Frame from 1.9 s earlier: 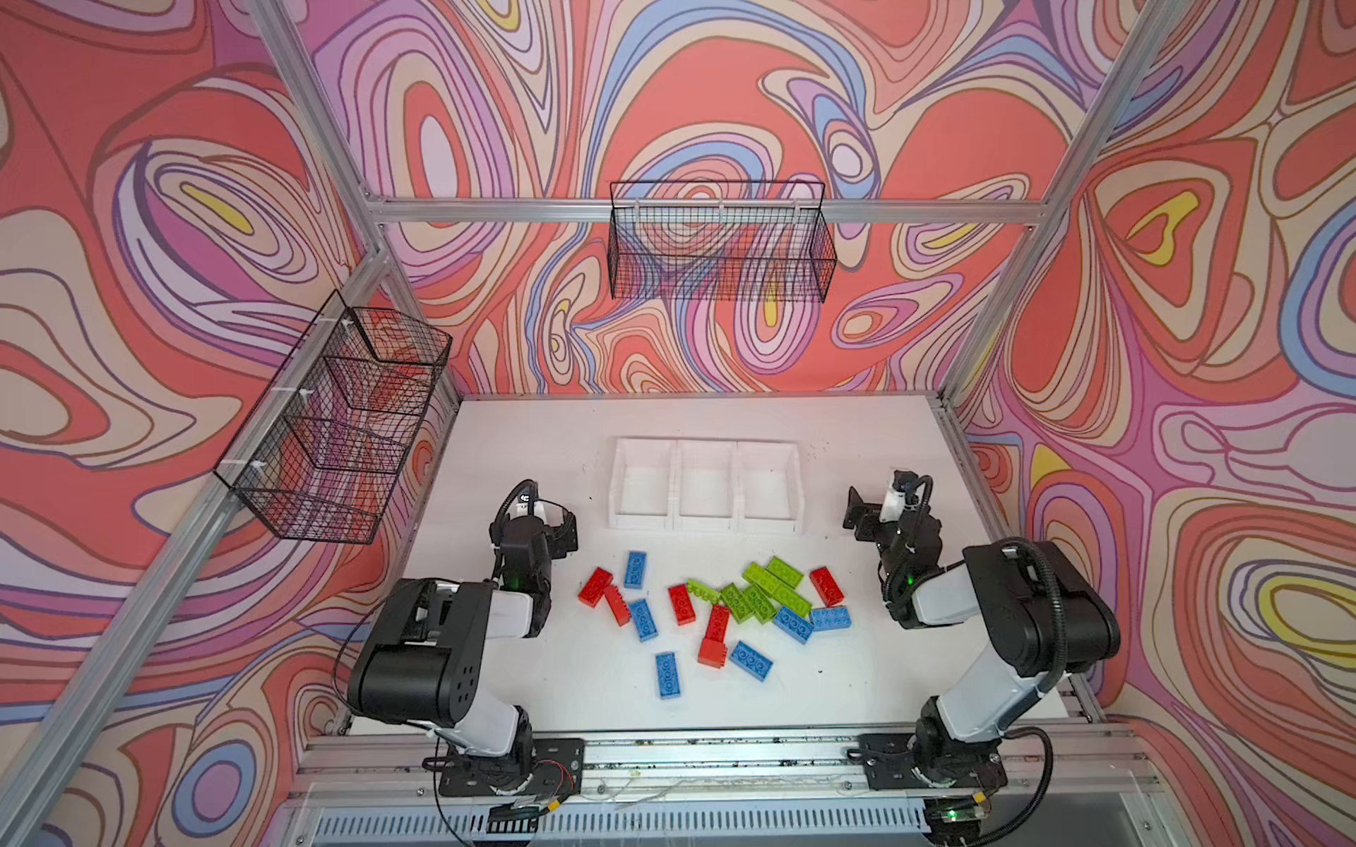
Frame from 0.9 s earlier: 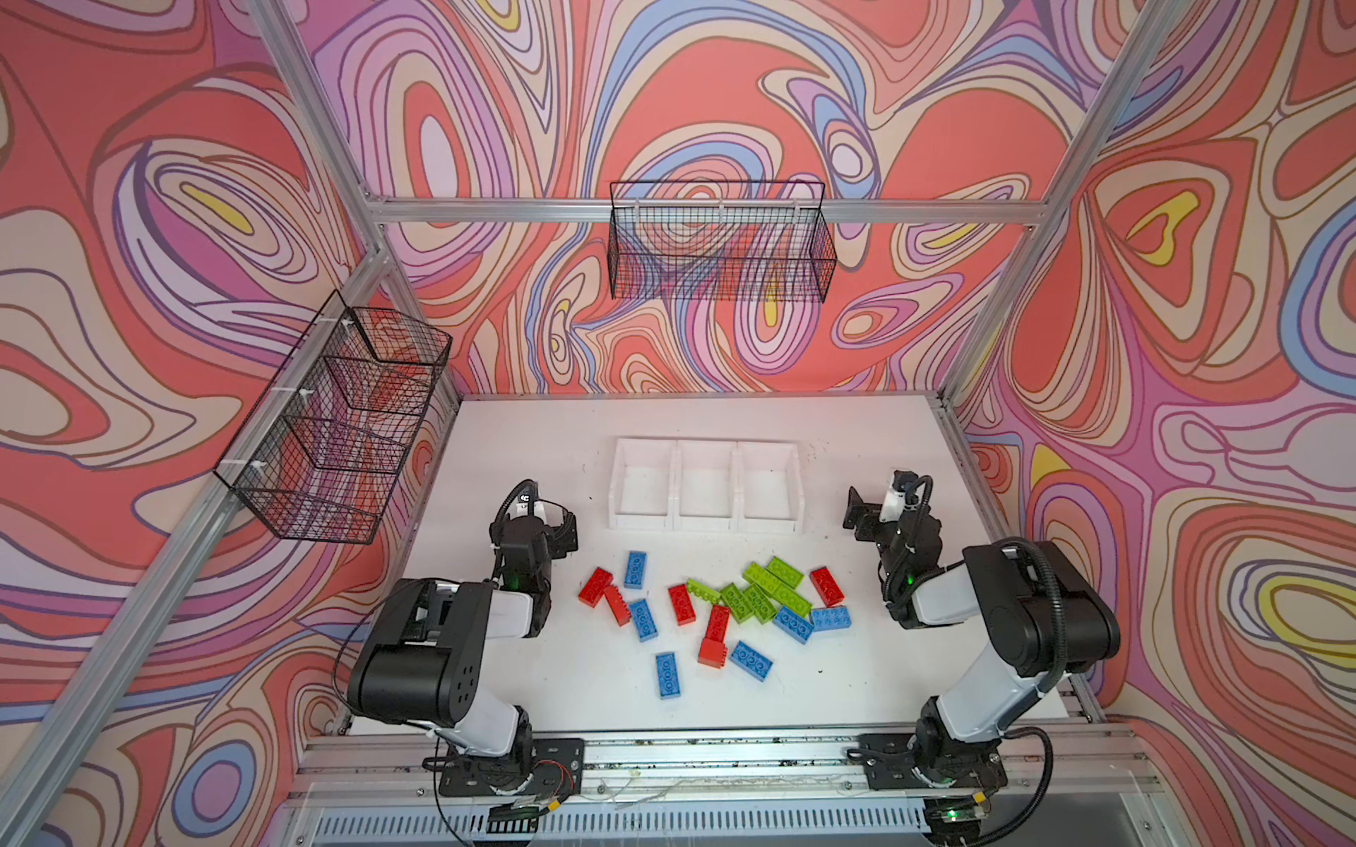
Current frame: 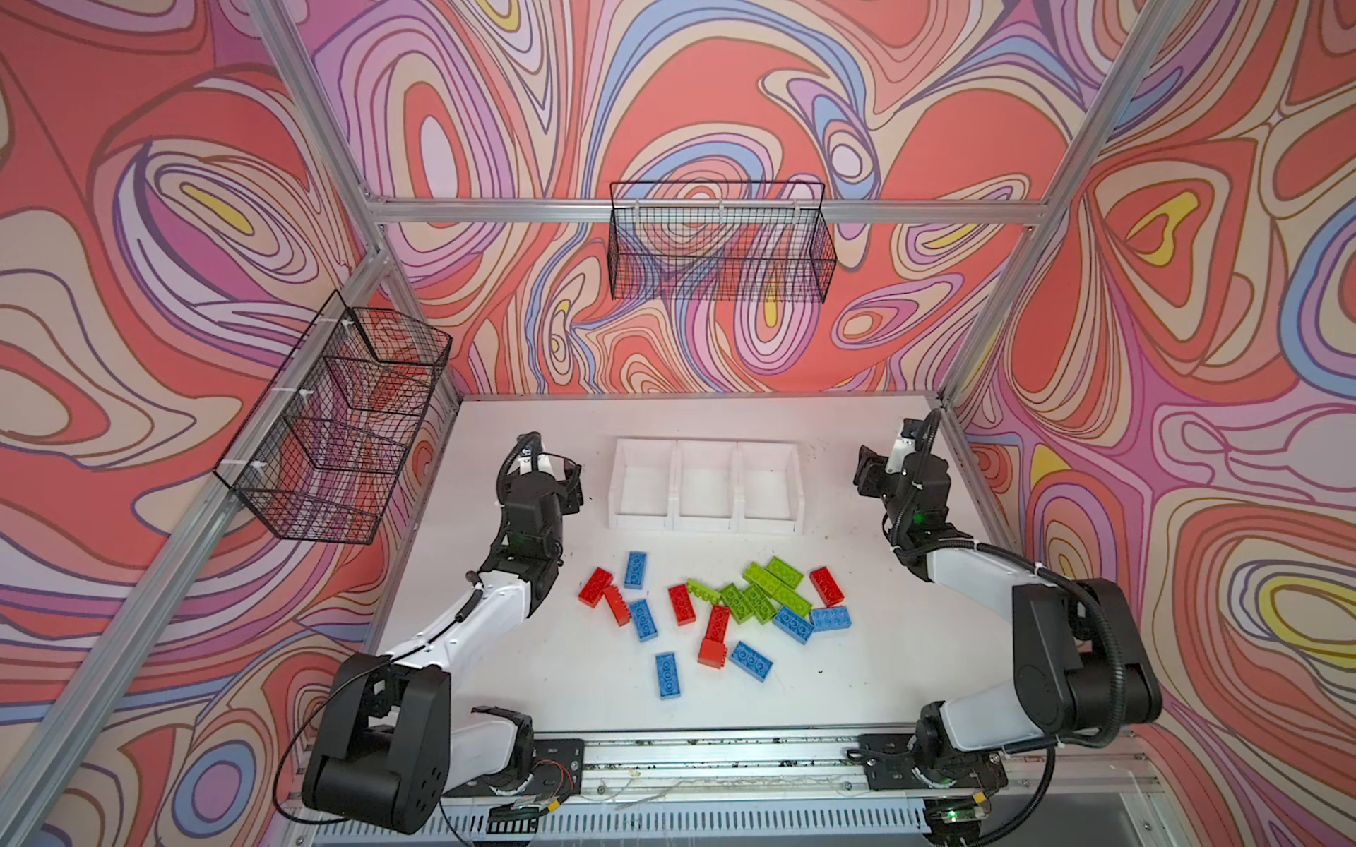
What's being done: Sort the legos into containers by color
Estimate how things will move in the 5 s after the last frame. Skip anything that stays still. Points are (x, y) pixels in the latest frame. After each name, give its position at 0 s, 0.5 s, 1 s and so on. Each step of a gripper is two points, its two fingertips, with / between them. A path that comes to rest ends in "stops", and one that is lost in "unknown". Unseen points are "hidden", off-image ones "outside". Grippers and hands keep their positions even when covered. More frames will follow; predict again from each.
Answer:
red lego brick: (826, 587) (826, 587) (826, 587) hidden (822, 531) (789, 479) hidden (750, 483) stops
left gripper: (519, 470)/(574, 470) (541, 512)/(590, 514) (547, 529)/(594, 532) (550, 537)/(597, 541) (565, 543)/(608, 548) (593, 555)/(634, 563) (605, 562)/(644, 571) (620, 562)/(658, 570) (630, 561)/(666, 570) (634, 562)/(661, 568) (634, 563)/(655, 567)
right gripper: (862, 459)/(915, 464) (830, 527)/(876, 529) (817, 569)/(856, 566) (818, 588)/(844, 584) (815, 555)/(836, 551) (781, 489)/(802, 485) (754, 477)/(775, 473) (745, 475)/(773, 471) (778, 468)/(812, 467) (793, 487)/(829, 487) (792, 523)/(828, 519)

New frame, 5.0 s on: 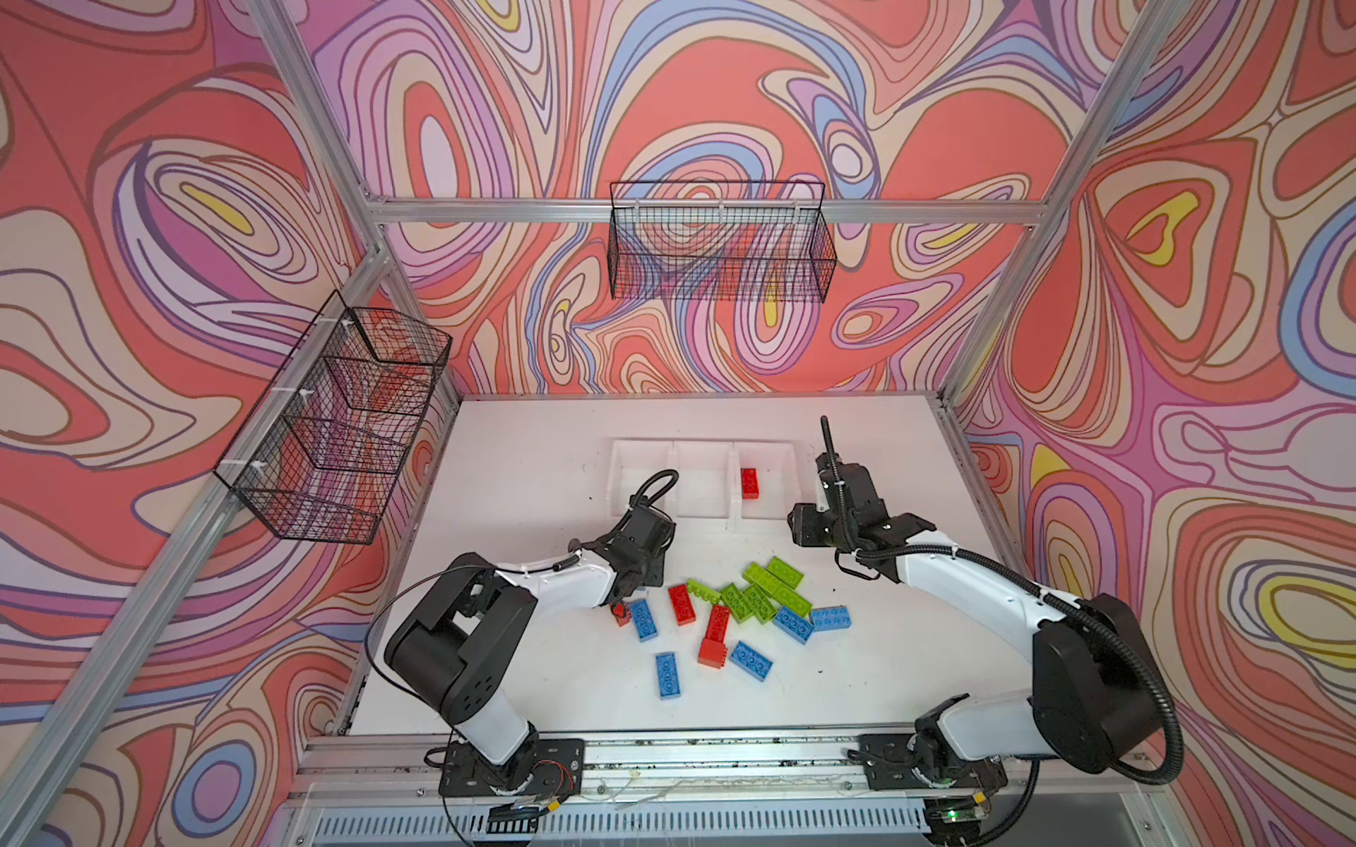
green lego brick: (703, 591) (703, 591) (703, 591) (703, 591) hidden (703, 580) (705, 524) (697, 469) (687, 477) stops
left gripper: (634, 563)/(655, 567) (625, 500)/(646, 502) (624, 470)/(647, 472) (623, 467)/(654, 469) (606, 444)/(645, 446) (582, 475)/(623, 478) (562, 521)/(604, 526) (555, 558)/(596, 565) (561, 571)/(597, 581) (567, 582)/(599, 595) (584, 584)/(607, 591)
right gripper: (792, 523)/(828, 519) (765, 559)/(798, 546) (735, 583)/(764, 565) (707, 593)/(731, 575) (698, 593)/(716, 580) (697, 589)/(714, 576) (698, 532)/(716, 521) (695, 474)/(716, 463) (695, 467)/(720, 458) (712, 450)/(741, 443) (726, 457)/(758, 452)

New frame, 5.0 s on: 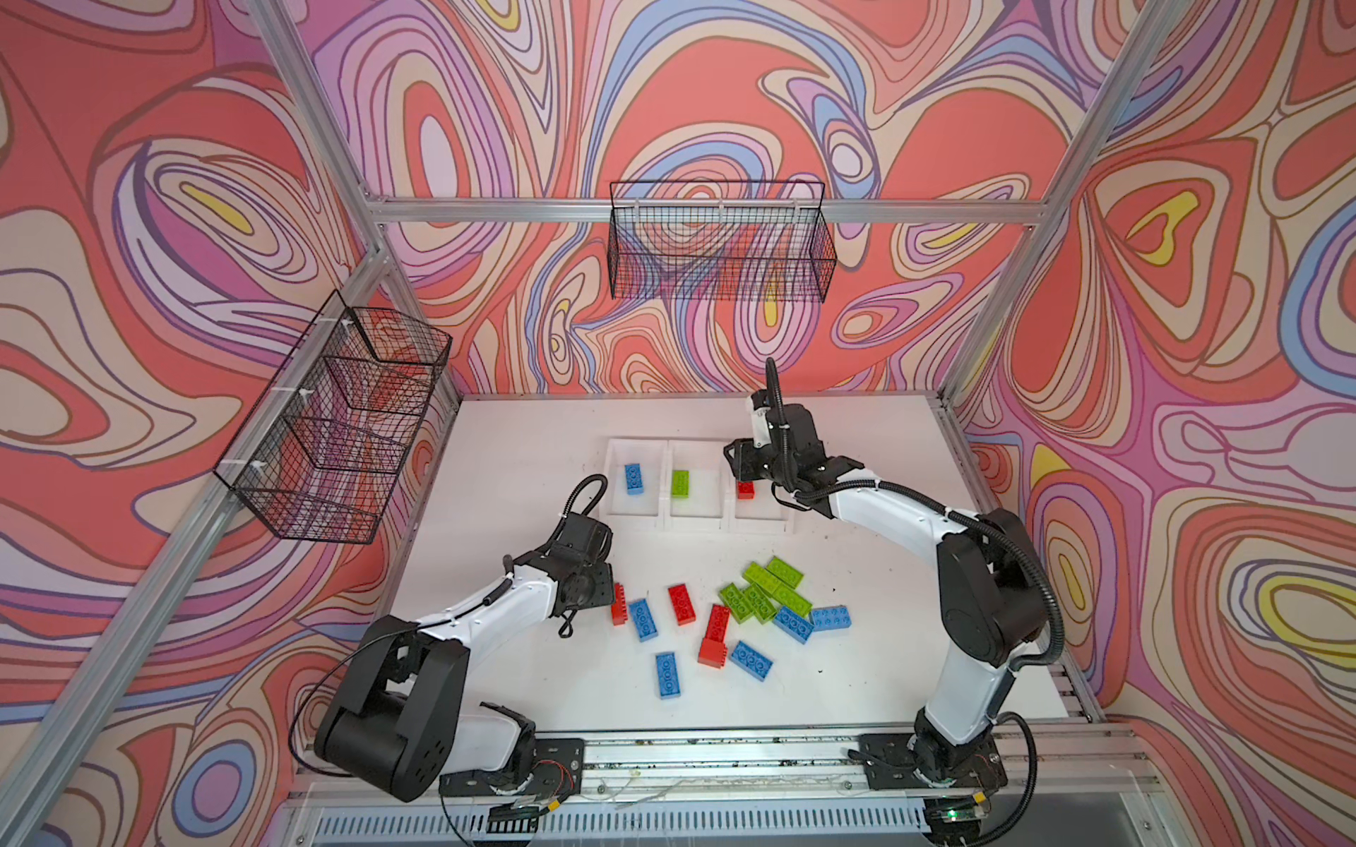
left gripper: (585, 584)/(608, 591) (589, 574)/(610, 578) (595, 550)/(617, 554) (650, 503)/(671, 508) (729, 470)/(750, 476) (751, 478)/(773, 485) (751, 477)/(782, 485) (678, 451)/(716, 457) (633, 480)/(671, 486) (609, 485)/(650, 489) (608, 485)/(648, 489)
right gripper: (727, 457)/(759, 453) (744, 464)/(775, 459) (761, 473)/(795, 471) (794, 510)/(829, 510) (826, 551)/(862, 551) (826, 561)/(862, 562) (821, 567)/(855, 569) (802, 566)/(832, 564) (779, 565)/(805, 558) (766, 561)/(791, 553) (770, 560)/(793, 552)

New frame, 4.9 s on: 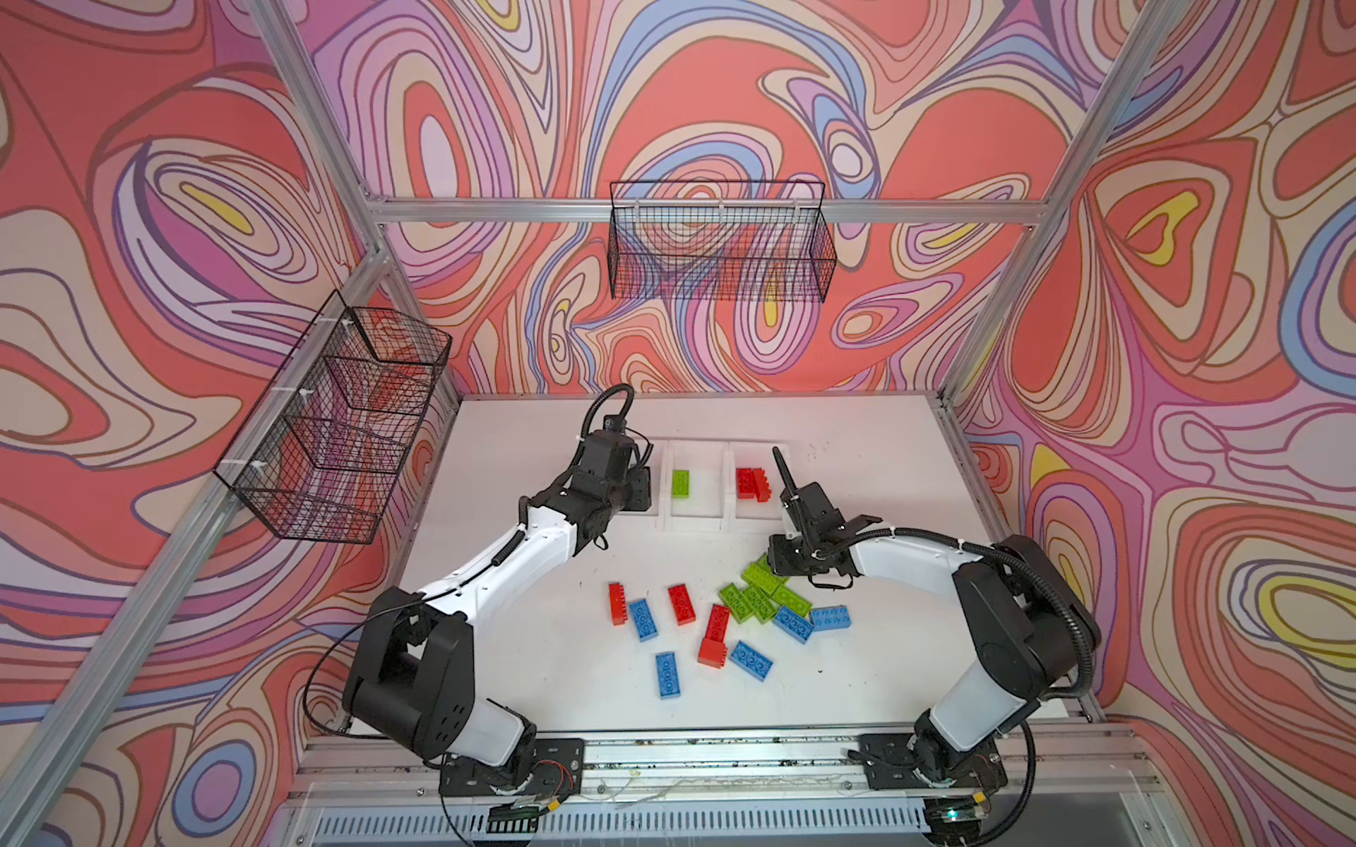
green lego brick: hidden (782, 565) (782, 565) (782, 565) hidden hidden hidden (701, 485) stops
left gripper: (608, 485)/(648, 489) (606, 485)/(647, 489) (606, 485)/(646, 489) (604, 490)/(645, 495) (598, 511)/(637, 518) (599, 546)/(636, 555) (615, 587)/(650, 600) (627, 603)/(658, 616) (635, 610)/(660, 621) (642, 610)/(662, 620) (636, 570)/(656, 577)
right gripper: (769, 561)/(792, 553) (774, 556)/(799, 549) (772, 559)/(798, 553) (773, 560)/(794, 553) (750, 516)/(769, 509) (718, 476)/(737, 470) (694, 473)/(715, 469) (698, 469)/(726, 465) (719, 464)/(748, 462) (737, 464)/(768, 462) (746, 488)/(778, 484)

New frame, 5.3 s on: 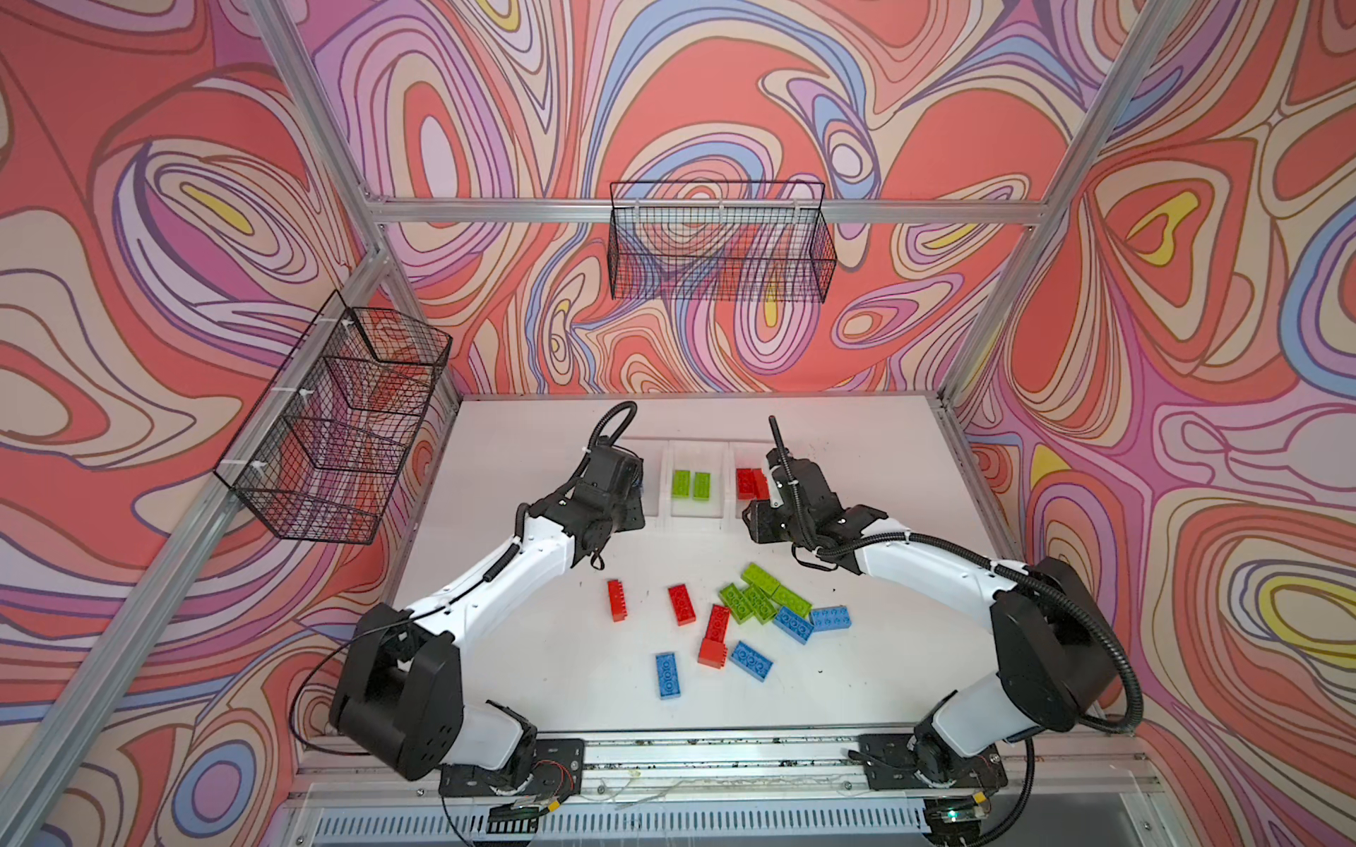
red lego brick: (682, 603) (682, 603) (682, 603) (682, 603) hidden (703, 536) hidden hidden (767, 508) stops
left gripper: (617, 508)/(638, 512) (632, 471)/(655, 475) (622, 465)/(654, 469) (572, 470)/(613, 474) (553, 510)/(595, 515) (547, 517)/(591, 521) (578, 542)/(621, 550) (601, 561)/(641, 570) (651, 580)/(685, 577) (715, 601)/(742, 578) (733, 615)/(759, 593)
right gripper: (746, 523)/(778, 515) (717, 553)/(747, 542) (697, 577)/(726, 565) (669, 602)/(695, 591) (667, 614)/(686, 606) (695, 548)/(714, 540) (747, 481)/(766, 477) (752, 474)/(777, 469) (777, 467)/(808, 464) (810, 468)/(844, 468) (814, 480)/(848, 480)

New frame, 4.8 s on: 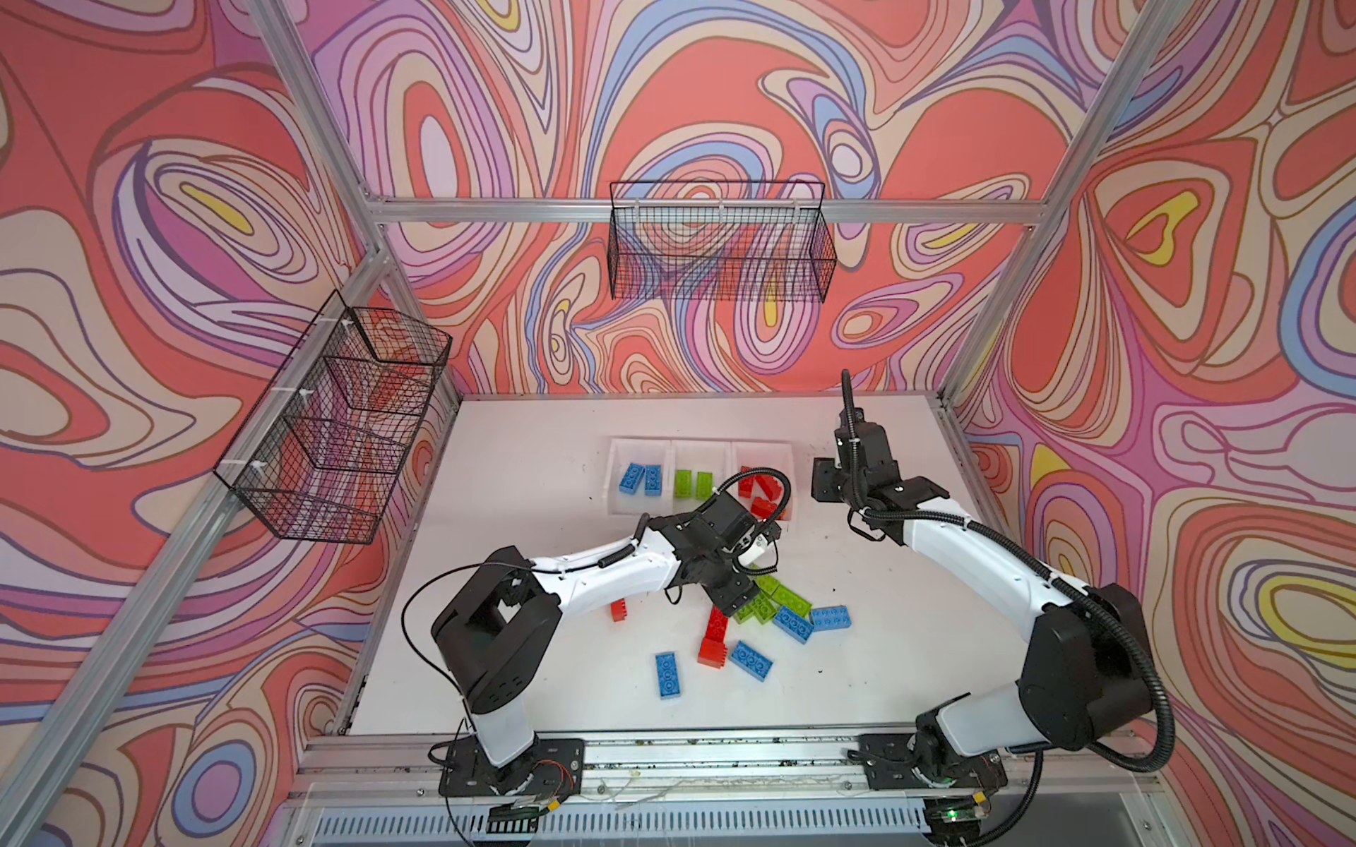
green lego brick: (735, 601) hidden hidden hidden hidden hidden (697, 505) stops
left gripper: (729, 610)/(756, 587) (739, 623)/(763, 603) (742, 618)/(759, 603) (733, 608)/(750, 593) (699, 526)/(717, 510) (694, 501)/(716, 485) (687, 508)/(714, 487) (667, 519)/(691, 492) (655, 525)/(678, 495) stops
right gripper: (814, 479)/(847, 479) (816, 483)/(850, 483) (816, 483)/(850, 483) (818, 491)/(852, 491) (825, 519)/(859, 520) (827, 543)/(861, 546) (825, 566)/(858, 567) (817, 593)/(846, 587) (816, 609)/(841, 598) (826, 606)/(845, 595) (822, 593)/(841, 582)

